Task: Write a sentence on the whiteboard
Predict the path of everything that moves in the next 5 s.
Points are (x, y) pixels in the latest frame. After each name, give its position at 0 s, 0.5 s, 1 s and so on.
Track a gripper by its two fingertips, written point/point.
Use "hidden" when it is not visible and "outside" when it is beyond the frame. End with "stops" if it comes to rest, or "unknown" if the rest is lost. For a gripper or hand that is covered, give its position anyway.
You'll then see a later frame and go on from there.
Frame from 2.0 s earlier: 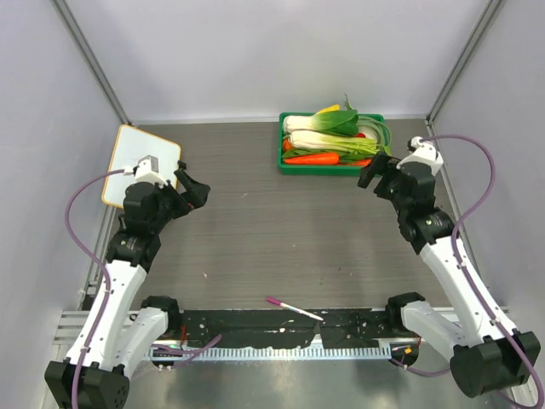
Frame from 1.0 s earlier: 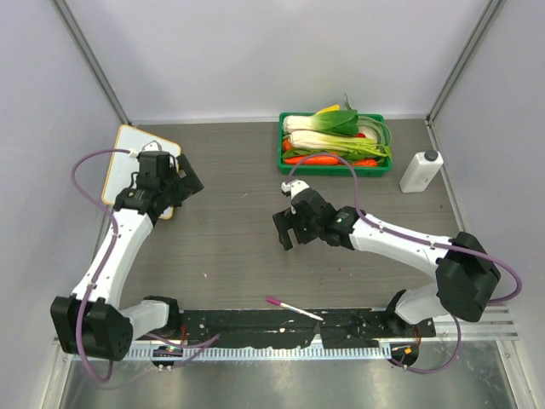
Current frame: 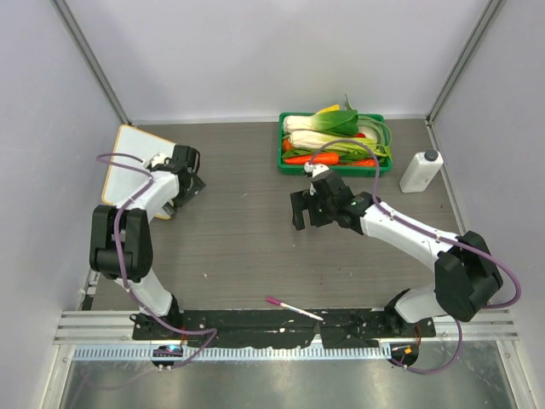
yellow-framed whiteboard: (143, 172) (143, 172) (142, 172) (141, 171) (141, 171) (141, 171) (137, 172) (142, 169) (176, 177) (210, 185) (253, 191)
robot's left gripper: (174, 211)/(194, 192) (174, 205)/(188, 193) (179, 207)/(180, 206) (174, 217)/(180, 212) (177, 206)/(184, 199) (171, 211)/(179, 203) (164, 214)/(168, 209) (165, 213)/(166, 212) (189, 220)/(190, 218) (212, 237)/(214, 236) (243, 240)/(245, 240)
robot's right gripper: (295, 223)/(321, 215) (295, 231)/(321, 225) (295, 232)/(322, 225) (296, 232)/(322, 225) (296, 232)/(322, 226) (296, 234)/(322, 227) (296, 234)/(322, 227) (296, 234)/(322, 227) (299, 227)/(326, 221) (309, 218)/(337, 214) (315, 214)/(344, 210)

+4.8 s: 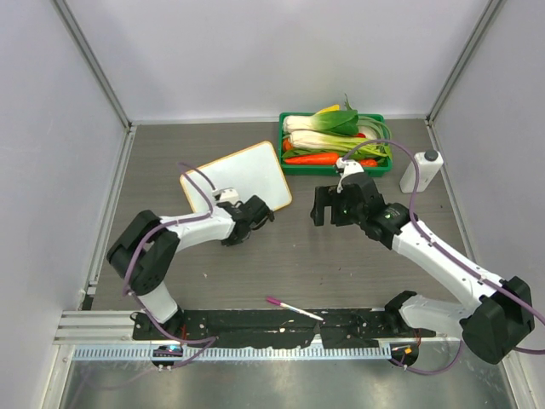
yellow-framed whiteboard: (236, 188) (283, 195) (293, 195) (299, 195) (304, 195) stops
robot's left gripper: (227, 240)/(229, 239) (260, 240)/(262, 240) (272, 238)/(274, 239) (274, 239)/(276, 240) (278, 239)/(281, 239) (269, 246)/(288, 246) (263, 238)/(290, 237) (232, 217)/(251, 205) (225, 214)/(241, 202) (218, 228)/(235, 217) (216, 230)/(233, 219)
robot's right gripper: (312, 215)/(341, 211) (319, 213)/(348, 210) (321, 215)/(350, 212) (321, 215)/(351, 213) (322, 215)/(352, 213) (319, 220)/(347, 218) (315, 237)/(341, 234) (307, 252)/(332, 245) (285, 259)/(309, 246) (279, 292)/(300, 273) (273, 308)/(288, 289)

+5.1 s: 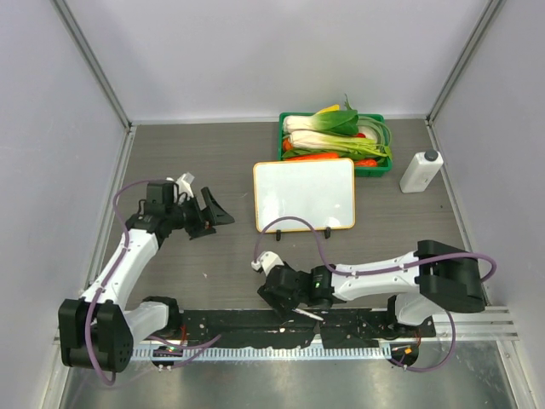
white marker with magenta cap: (294, 308) (290, 307) (284, 242) (287, 231) (294, 222) (300, 217) (299, 218) (275, 205) (270, 205) (274, 208) (277, 209)
robot's left gripper: (216, 230)/(233, 219) (214, 227)/(232, 217) (224, 224)/(238, 216) (278, 234)/(287, 234) (293, 241)/(299, 242) (296, 246)/(300, 247) (298, 247)/(298, 247) (273, 231)/(273, 231) (264, 233)/(265, 233) (264, 241)/(264, 241) (268, 242)/(268, 242)
robot's right gripper: (274, 307)/(287, 290) (278, 294)/(279, 292) (278, 222)/(280, 221) (289, 206)/(290, 206) (298, 198)/(299, 198) (304, 197)/(306, 197) (297, 197)/(314, 200) (295, 204)/(322, 204) (276, 215)/(288, 207) (268, 227)/(270, 222) (267, 227)/(267, 223)

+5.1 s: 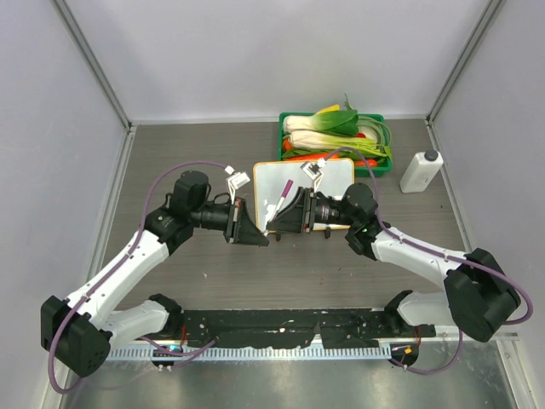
white marker with magenta cap: (278, 209) (279, 212) (279, 214) (281, 215) (284, 217) (288, 218) (304, 209) (332, 204) (341, 205) stops
robot's left gripper: (268, 242)/(268, 242) (269, 244)/(269, 245) (268, 247)/(269, 247) (269, 248)/(269, 248) (268, 248)/(268, 248) (270, 245)/(270, 245) (260, 236)/(269, 245) (253, 227)/(271, 229) (264, 247)/(283, 250) (273, 241)/(289, 242) (277, 237)/(281, 237)
robot's right gripper: (267, 227)/(267, 223) (267, 231)/(266, 229) (267, 231)/(266, 229) (265, 234)/(265, 234) (268, 234)/(268, 233) (273, 233)/(273, 232) (286, 218)/(287, 217) (320, 207)/(322, 207) (324, 211)/(327, 211) stops

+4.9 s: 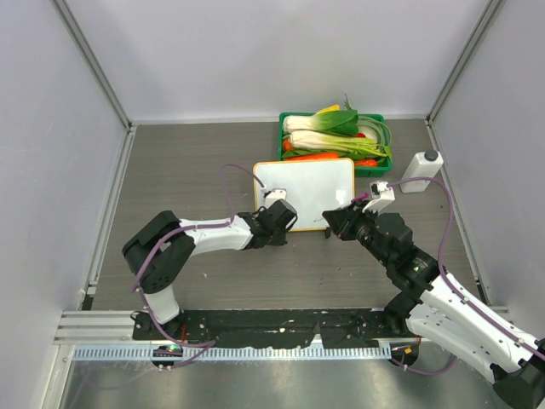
yellow-framed whiteboard: (304, 195) (299, 205) (296, 229) (296, 236) stops
robot's left gripper: (277, 237)/(281, 237) (271, 247)/(275, 247) (269, 273)/(273, 274) (270, 284)/(274, 284) (262, 290)/(287, 292) (263, 287)/(291, 291) (258, 278)/(288, 283) (256, 276)/(286, 281) (257, 275)/(286, 282) (259, 269)/(290, 275) (240, 252)/(268, 252)

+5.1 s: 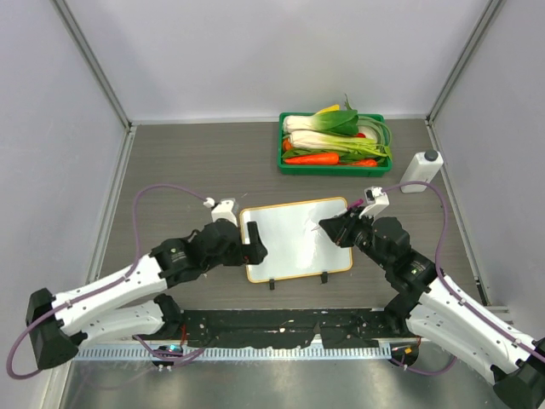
white marker with magenta cap: (336, 216) (336, 216) (332, 215) (323, 214) (309, 205) (298, 203) (293, 202) (293, 201) (288, 201) (280, 206) (277, 206)
robot's left gripper: (237, 251)/(266, 250) (229, 254)/(252, 246) (234, 251)/(253, 241) (237, 244)/(253, 234) (239, 236)/(249, 229) (244, 235)/(251, 233) (250, 237)/(254, 235) (251, 235)/(253, 234) (252, 235)/(252, 235) stops
robot's right gripper: (321, 222)/(324, 222) (320, 223)/(323, 223) (317, 222)/(319, 221) (311, 223)/(314, 222) (294, 214)/(296, 213) (282, 214)/(285, 214) (279, 211)/(281, 211) (281, 210)/(283, 210) (275, 213)/(278, 212) (268, 213)/(271, 212) (266, 213)/(269, 212)

